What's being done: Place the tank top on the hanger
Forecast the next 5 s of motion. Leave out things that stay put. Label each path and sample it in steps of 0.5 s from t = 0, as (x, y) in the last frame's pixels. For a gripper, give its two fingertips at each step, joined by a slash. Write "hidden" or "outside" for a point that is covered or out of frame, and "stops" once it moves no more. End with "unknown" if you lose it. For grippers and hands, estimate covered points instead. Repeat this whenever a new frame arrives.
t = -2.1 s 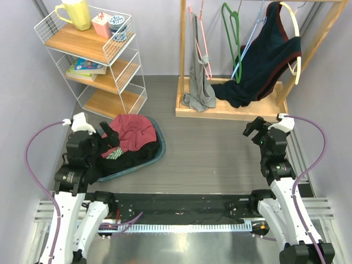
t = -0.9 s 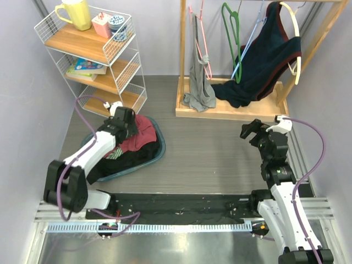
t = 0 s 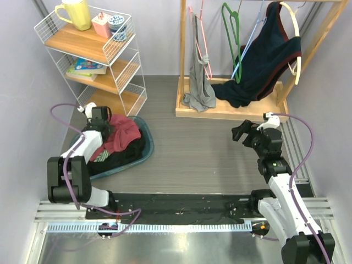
red tank top: (117, 135) (122, 119) (205, 100) (200, 139) (197, 138) (197, 139) (198, 137) (193, 130) (195, 117) (195, 138) (195, 138)
robot's left gripper: (105, 131)/(105, 131) (125, 101)/(126, 101) (193, 79)/(193, 79) (164, 134)/(179, 141) (171, 153)/(186, 157) (190, 147)/(190, 147) (188, 132)/(188, 132) (181, 109)/(181, 109) (171, 98)/(172, 98) (155, 143)/(173, 147) (151, 128)/(170, 133)
robot's right gripper: (233, 129)/(250, 133) (231, 130)/(248, 134) (231, 130)/(248, 134) (232, 130)/(249, 134) (232, 140)/(248, 145) (237, 137)/(252, 144) (232, 138)/(244, 143) (232, 127)/(233, 127) (246, 107)/(246, 107) (238, 137)/(251, 144) (247, 92)/(261, 97)

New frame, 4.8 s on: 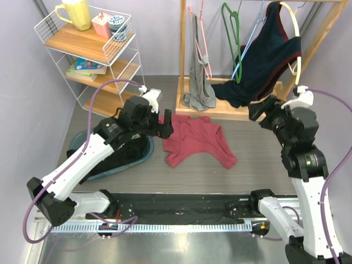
light blue wire hanger: (250, 40) (250, 39) (244, 37) (244, 36) (250, 38) (252, 38) (253, 38) (257, 37) (257, 36) (259, 37) (263, 39)
green hanger: (233, 40) (233, 40) (232, 39) (231, 39) (232, 40) (231, 40) (232, 39) (233, 39) (235, 42) (240, 43) (246, 44)
robot's left gripper: (154, 125)/(173, 130) (142, 129)/(162, 134) stops
robot's right gripper: (249, 105)/(265, 111) (232, 76)/(246, 81) (229, 75)/(235, 76) (230, 75)/(237, 77) (236, 79)/(246, 82) (251, 48)/(262, 54) (246, 50)/(255, 56) (249, 50)/(250, 50) (250, 46)/(251, 46) (252, 50)/(253, 51) (254, 58)/(255, 59)

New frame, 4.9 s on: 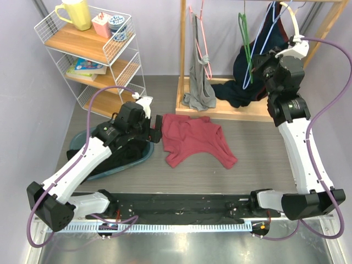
light blue wire hanger: (263, 39) (260, 42) (263, 39) (267, 35) (263, 33) (262, 35) (261, 38) (259, 72) (242, 105) (233, 124) (228, 131)
green hanger: (246, 44) (248, 42) (243, 42) (240, 42) (237, 42) (236, 41) (231, 39) (235, 41) (238, 42) (234, 40) (238, 41)
robot's left gripper: (143, 130)/(162, 135) (143, 130)/(162, 135) (143, 130)/(162, 135) (142, 130)/(162, 135) (143, 130)/(162, 135) (145, 130)/(163, 135) (145, 130)/(164, 135) (147, 132)/(165, 138) (166, 146)/(180, 152) (171, 153)/(180, 156) (174, 151)/(174, 151)
robot's right gripper: (255, 57)/(255, 57) (251, 61)/(252, 62) (255, 53)/(255, 53) (261, 45)/(261, 46) (254, 45)/(255, 46) (251, 46)/(251, 47) (254, 52)/(255, 52) (252, 90)/(253, 91) (241, 123)/(242, 123) (233, 139)/(234, 140) (231, 143)/(231, 143)

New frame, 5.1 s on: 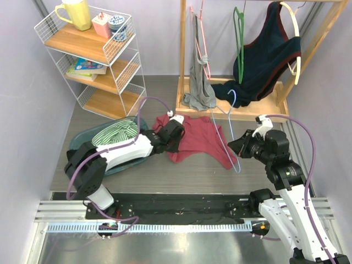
light blue wire hanger: (227, 133) (215, 141) (203, 149) (200, 149) (198, 146) (196, 144) (196, 145) (195, 144) (193, 138) (188, 136) (184, 138)
robot's left gripper: (175, 146)/(175, 146) (166, 129)/(166, 129) (164, 124)/(164, 124) (166, 121)/(166, 121) (173, 122)/(173, 122) (182, 117)/(182, 117) (179, 116)/(180, 116) (159, 115)/(172, 113) (166, 119)/(181, 124) (172, 118)/(188, 126) (180, 117)/(187, 120)
robot's right gripper: (229, 144)/(230, 144) (221, 153)/(221, 153) (214, 163)/(215, 163) (211, 165)/(212, 165) (208, 160)/(208, 160) (204, 157)/(205, 157) (205, 157)/(205, 157) (205, 157)/(205, 157) (202, 151)/(203, 150) (195, 150)/(195, 149) (192, 151)/(192, 151)

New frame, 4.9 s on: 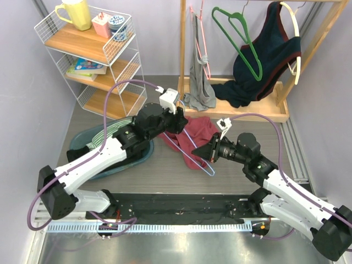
red tank top: (190, 137) (190, 137) (189, 137) (185, 136) (184, 136) (183, 135) (184, 133) (184, 134) stops
light blue wire hanger: (184, 138) (183, 139) (181, 145) (171, 144) (171, 145) (170, 145) (167, 143) (165, 143) (166, 145) (166, 145) (164, 142)
robot's left gripper: (179, 116)/(187, 120) (184, 122)/(185, 122) (189, 128)/(189, 128) (181, 128)/(181, 129) (181, 129)/(181, 130) (180, 129)/(181, 130) (175, 126)/(175, 126) (176, 128)/(177, 129) (179, 130)/(179, 131) (178, 130)/(179, 130) (174, 127)/(175, 127)
robot's right gripper: (192, 151)/(193, 151) (191, 152)/(191, 152) (188, 153)/(195, 150) (199, 147)/(211, 147) (190, 162)/(201, 162) (186, 163)/(191, 164) (208, 144)/(208, 144) (202, 162)/(212, 164) (181, 161)/(189, 159) (175, 163)/(181, 160) (179, 160)/(180, 160)

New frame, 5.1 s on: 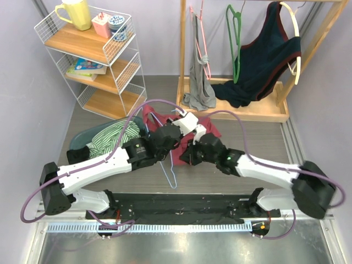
light blue wire hanger: (163, 142) (164, 130) (166, 123) (166, 118) (164, 115) (166, 116) (170, 117) (179, 125) (182, 129) (183, 133) (186, 140)
robot's left gripper: (174, 126)/(174, 126) (175, 114)/(175, 114) (175, 105)/(176, 105) (174, 100)/(174, 100) (174, 99)/(175, 99) (174, 101)/(174, 101) (179, 101)/(180, 101) (184, 106)/(184, 106) (182, 105)/(183, 105) (186, 110)/(186, 110) (189, 116)/(189, 116)
robot's right gripper: (181, 158)/(181, 158) (192, 158)/(192, 157) (197, 162)/(198, 162) (197, 168)/(197, 168) (198, 167)/(199, 167) (197, 161)/(197, 161) (191, 157)/(191, 157) (187, 146)/(188, 145) (188, 152)/(198, 148) (194, 143)/(207, 139) (183, 148)/(194, 145)

